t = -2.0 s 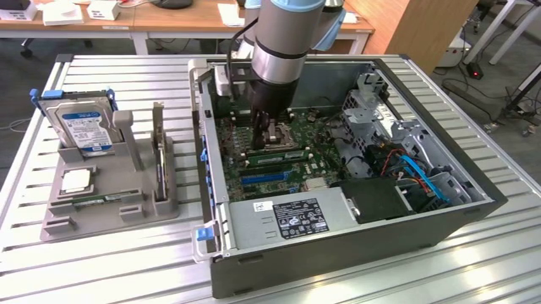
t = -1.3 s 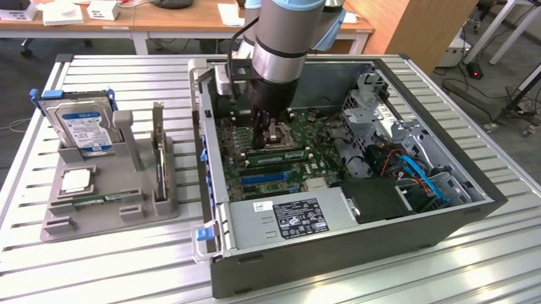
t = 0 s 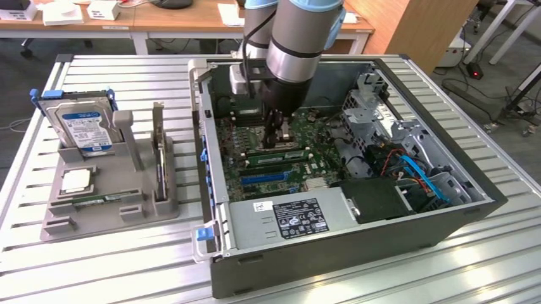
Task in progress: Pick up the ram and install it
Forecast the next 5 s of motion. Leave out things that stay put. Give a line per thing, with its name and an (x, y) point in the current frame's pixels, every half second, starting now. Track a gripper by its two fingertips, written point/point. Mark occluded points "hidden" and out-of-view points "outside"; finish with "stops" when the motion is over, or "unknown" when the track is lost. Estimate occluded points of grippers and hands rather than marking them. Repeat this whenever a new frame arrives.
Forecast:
gripper: (267, 160)/(267, 160) (272, 160)/(272, 160) (275, 160)/(275, 160) (279, 160)/(279, 160) (281, 160)/(281, 160) (284, 160)/(284, 160) stops

